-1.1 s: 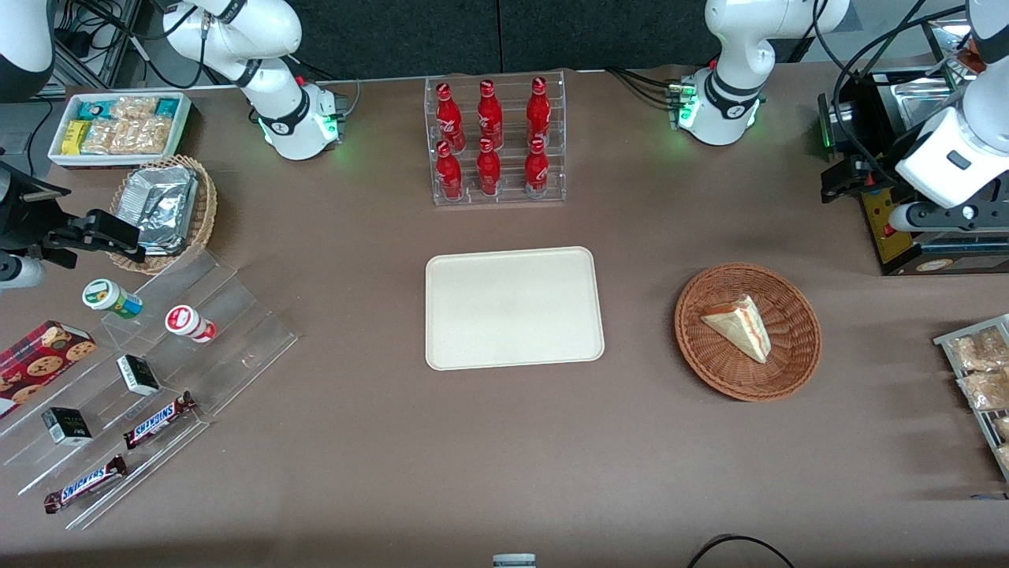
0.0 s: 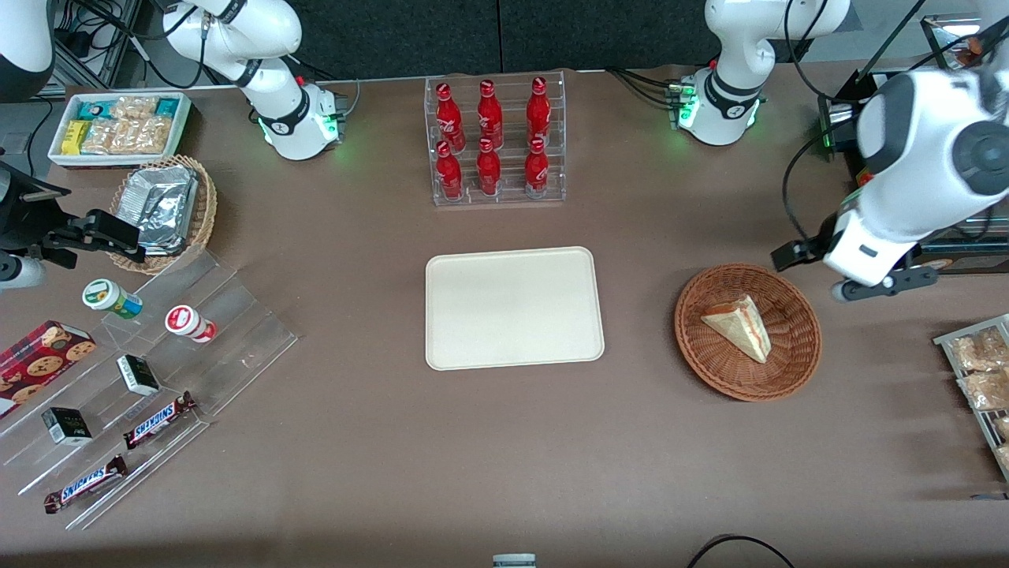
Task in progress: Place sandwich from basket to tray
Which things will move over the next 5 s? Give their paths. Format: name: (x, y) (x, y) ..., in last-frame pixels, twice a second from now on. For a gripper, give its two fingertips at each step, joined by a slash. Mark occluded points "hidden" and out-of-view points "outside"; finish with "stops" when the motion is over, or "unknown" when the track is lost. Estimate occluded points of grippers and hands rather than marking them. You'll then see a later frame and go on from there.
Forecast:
triangular sandwich: (739, 327) (741, 328) (743, 331) (743, 331) (743, 333) (742, 329) (716, 306) (641, 294) (566, 297) (544, 303) (522, 309)
gripper: (780, 266)/(831, 255) (750, 303)/(789, 281) (733, 321)/(764, 296) (725, 322)/(755, 297) (730, 322)/(743, 310) (744, 315)/(749, 310) (716, 285)/(723, 281) (636, 273)/(642, 268) (540, 277)/(546, 272) (497, 286)/(502, 281) (505, 292)/(512, 289)

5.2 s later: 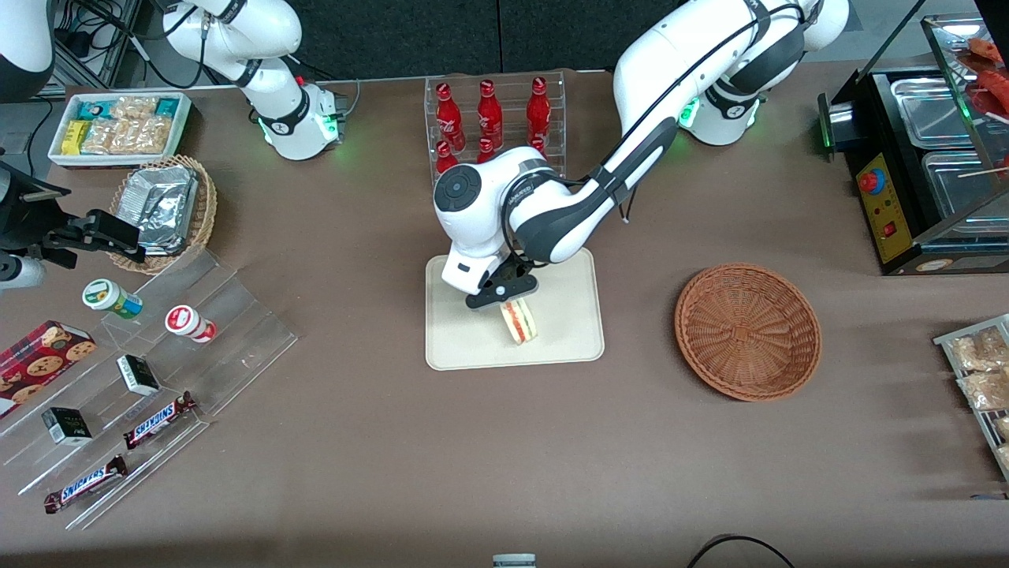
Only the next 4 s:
gripper: (505, 289)/(511, 287) (505, 279)/(512, 278) (502, 280)/(512, 279) (488, 280)/(527, 275) (529, 267)/(578, 253) (584, 266)/(637, 244) (711, 230)/(774, 214) (823, 206)/(890, 204) (842, 194)/(908, 198)

